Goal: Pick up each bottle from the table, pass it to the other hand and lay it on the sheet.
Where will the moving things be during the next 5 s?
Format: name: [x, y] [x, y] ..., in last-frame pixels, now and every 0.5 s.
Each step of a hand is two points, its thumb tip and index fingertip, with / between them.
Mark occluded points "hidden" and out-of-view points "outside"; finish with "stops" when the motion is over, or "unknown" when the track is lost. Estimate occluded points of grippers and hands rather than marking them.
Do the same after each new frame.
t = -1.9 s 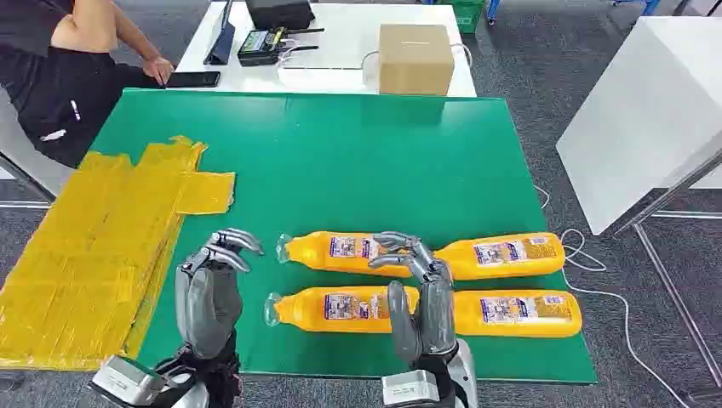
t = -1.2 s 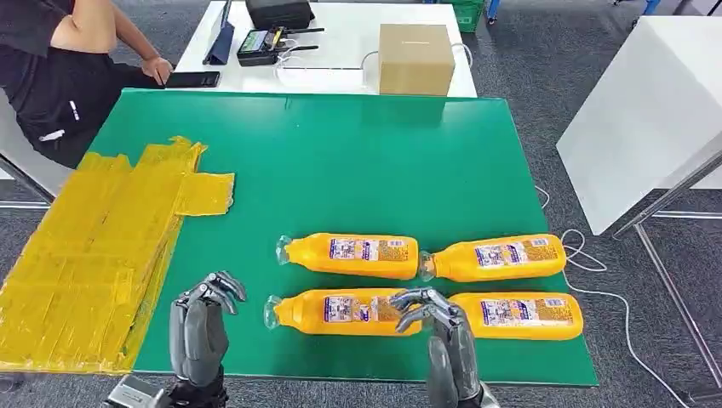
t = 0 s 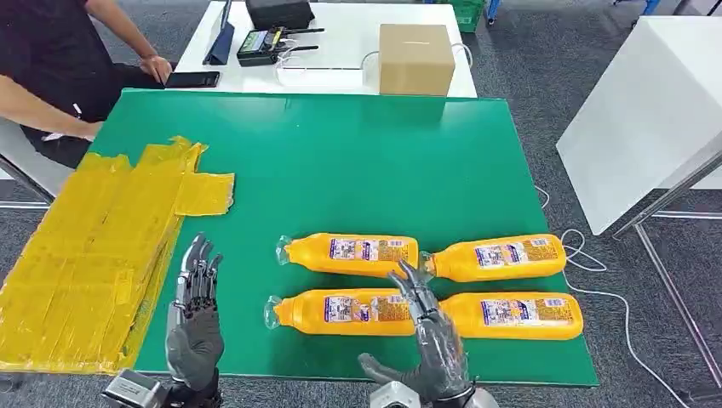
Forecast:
orange juice bottle: [344, 311] [344, 311] [344, 309] [349, 306] [349, 305] [345, 306] [341, 311] [331, 300] [332, 282] [333, 276] [319, 280]
left robot hand: [214, 316]/[220, 257] [221, 317]/[228, 262] [228, 319]/[238, 265] [231, 317]/[242, 265] [234, 313]/[246, 261] [238, 308]/[251, 256] [242, 304]/[255, 254] [202, 322]/[197, 269] [174, 320]/[162, 281] [184, 311]/[187, 282] [213, 332]/[236, 282]
right robot hand: [361, 358]/[390, 274] [365, 358]/[379, 296] [370, 355]/[376, 300] [376, 341]/[380, 286] [376, 331]/[376, 281] [372, 324]/[366, 281] [371, 327]/[360, 284] [363, 337]/[361, 280] [359, 335]/[373, 268] [356, 330]/[377, 262] [348, 334]/[362, 265]
human hand on the right: [149, 74]/[160, 82] [150, 75]/[161, 83] [150, 76]/[161, 83] [146, 74]/[161, 83] [152, 73]/[167, 76] [164, 73]/[176, 66] [169, 76]/[180, 65] [170, 76]/[182, 64] [172, 68]/[184, 58] [173, 61]/[186, 53] outside

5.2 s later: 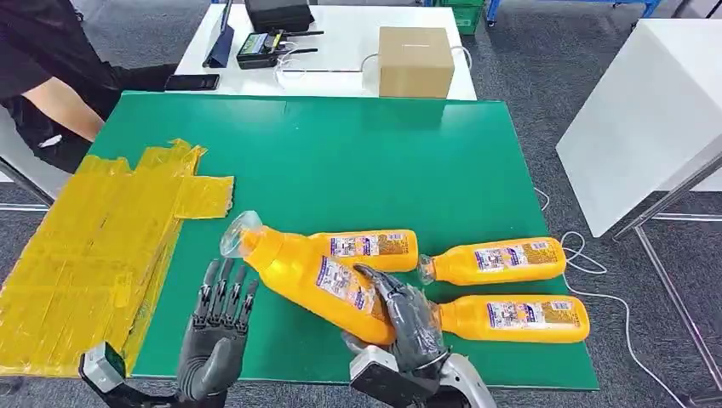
orange juice bottle: [314, 282] [296, 289] [274, 302] [249, 312] [223, 322] [197, 331] [209, 335] [209, 309] [171, 281] [154, 265] [167, 264]
left robot hand: [224, 340]/[255, 282] [225, 352]/[259, 293] [255, 345]/[256, 282] [240, 344]/[247, 287] [225, 343]/[238, 292] [210, 343]/[229, 298] [223, 347]/[244, 301] [246, 313]/[224, 278] [213, 287]/[191, 250] [196, 271]/[176, 230] [200, 271]/[186, 224]
right robot hand: [344, 336]/[355, 266] [332, 340]/[335, 274] [319, 344]/[315, 281] [300, 351]/[292, 287] [281, 359]/[269, 293] [262, 366]/[246, 299] [272, 371]/[258, 304] [309, 352]/[328, 261] [343, 307]/[354, 223] [366, 274]/[373, 200] [373, 260]/[381, 198]

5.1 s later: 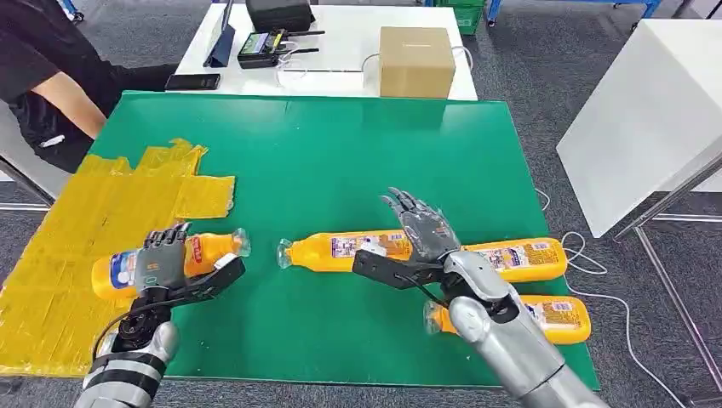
orange juice bottle: [169, 264] [172, 255] [173, 258] [171, 263] [166, 253] [123, 128] [143, 85] [158, 79] stops
orange juice bottle: [349, 251] [349, 251] [345, 253] [337, 256] [335, 257] [336, 258] [336, 258] [336, 258] [340, 255] [328, 235] [305, 206]
left robot hand: [201, 271]/[188, 223] [209, 265]/[193, 213] [216, 255]/[192, 199] [223, 246]/[185, 183] [225, 251]/[186, 187] [222, 250]/[182, 183] [222, 249]/[181, 179] [220, 247]/[180, 176] [215, 244]/[200, 192] [208, 261]/[216, 218] [200, 293]/[218, 242]
right robot hand: [375, 257]/[382, 197] [385, 260]/[394, 208] [388, 266]/[396, 221] [384, 274]/[388, 230] [378, 276]/[382, 230] [372, 278]/[378, 229] [358, 280]/[363, 229] [350, 281]/[354, 232] [353, 280]/[357, 234] [349, 268]/[354, 216] [338, 250]/[344, 186]
human hand on the left: outside outside outside [85, 145]/[103, 155] [138, 224]/[126, 258] [107, 126]/[134, 157] [129, 93]/[150, 122] outside outside outside outside
human hand on the right: outside outside [111, 79]/[121, 82] [110, 88]/[121, 94] [107, 89]/[118, 95] [113, 85]/[125, 89] [115, 82]/[126, 86] [114, 81]/[126, 85] [127, 73]/[139, 71] [151, 63]/[164, 54] [177, 55]/[190, 41]

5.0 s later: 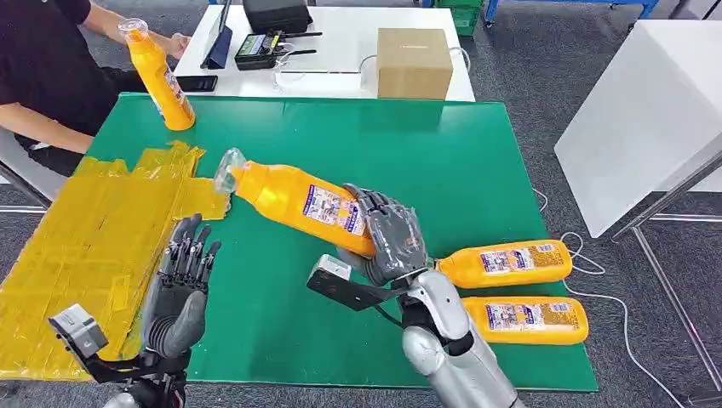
orange juice bottle: [305, 206] [255, 225] [234, 239] [201, 268] [179, 291] [182, 294] [166, 275] [126, 283] [131, 297] [150, 303] [162, 305]
left robot hand: [200, 293]/[218, 242] [213, 305]/[231, 251] [210, 303]/[226, 249] [209, 302]/[225, 244] [211, 301]/[227, 246] [215, 303]/[230, 256] [212, 280]/[191, 240] [169, 296]/[153, 247] [169, 315]/[161, 265] [182, 320]/[177, 265] [195, 314]/[185, 256]
right robot hand: [338, 250]/[344, 186] [302, 269]/[302, 202] [288, 282]/[283, 212] [263, 308]/[251, 237] [244, 327]/[230, 257] [245, 331]/[232, 260] [284, 323]/[290, 238] [351, 338]/[358, 245] [450, 381]/[446, 293] [492, 391]/[485, 307] [512, 385]/[510, 303]
human hand on the right: [177, 55]/[190, 41] [170, 64]/[183, 54] [170, 64]/[183, 53] [170, 63]/[183, 52] [170, 63]/[182, 53] [169, 63]/[182, 54] [170, 61]/[182, 52] [171, 63]/[183, 54] [174, 67]/[186, 57] stops

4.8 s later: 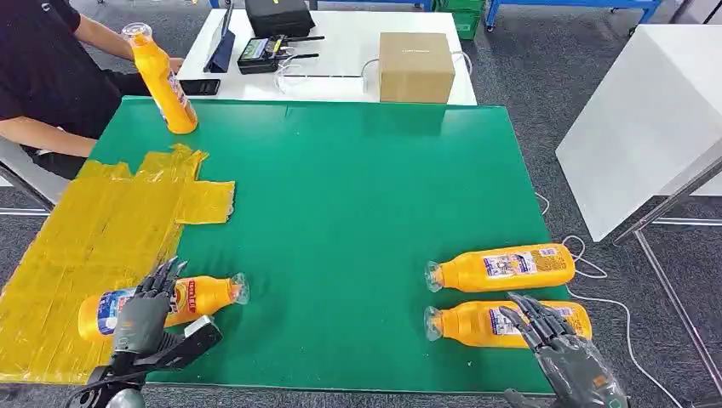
orange juice bottle: [162, 305] [162, 303] [162, 303] [135, 235] [107, 166] [79, 98] [118, 85] [134, 83] stops
orange juice bottle: [510, 325] [510, 325] [510, 325] [510, 325] [510, 325] [510, 325] [510, 325] [510, 325] [509, 325] [491, 306] [473, 287]
left robot hand: [190, 321]/[186, 263] [204, 304]/[183, 247] [203, 303]/[183, 247] [196, 299]/[180, 241] [189, 294]/[177, 235] [182, 290]/[174, 229] [184, 289]/[177, 227] [184, 284]/[177, 223] [185, 276]/[179, 216] [197, 293]/[192, 235] [209, 310]/[204, 254]
right robot hand: [507, 392]/[501, 309] [520, 375]/[523, 294] [520, 374]/[525, 294] [532, 373]/[541, 300] [543, 371]/[557, 306] [555, 370]/[573, 312] [555, 355]/[569, 289] [544, 348]/[556, 286] [522, 344]/[526, 287] [506, 331]/[505, 273] [490, 319]/[484, 259]
human hand on the left: outside outside [59, 107]/[90, 112] [62, 107]/[97, 119] [66, 108]/[105, 126] [70, 108]/[112, 133] [117, 109]/[140, 137] [135, 109]/[159, 137] [111, 74]/[111, 86] outside outside

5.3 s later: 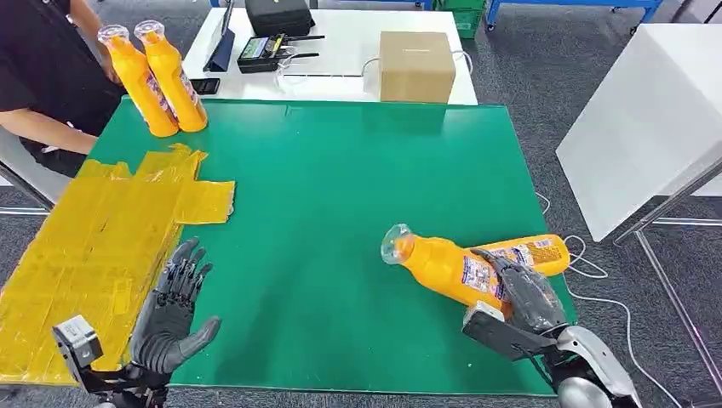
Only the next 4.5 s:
orange juice bottle: [463, 276] [390, 256] [323, 248] [273, 248] [226, 269] [210, 280] [207, 283] [215, 281] [187, 279] [156, 297]
left robot hand: [217, 320]/[211, 265] [240, 327]/[255, 265] [260, 322]/[276, 260] [262, 309]/[267, 244] [260, 301]/[260, 228] [252, 297]/[256, 240] [249, 298]/[252, 252] [258, 293]/[245, 252] [211, 302]/[192, 249] [184, 315]/[168, 266]
right robot hand: [481, 311]/[472, 250] [405, 295]/[404, 233] [348, 287]/[343, 225] [307, 286]/[301, 222] [268, 305]/[259, 239] [257, 314]/[248, 249] [254, 318]/[245, 254] [278, 337]/[266, 262] [329, 345]/[327, 257] [396, 338]/[395, 247]

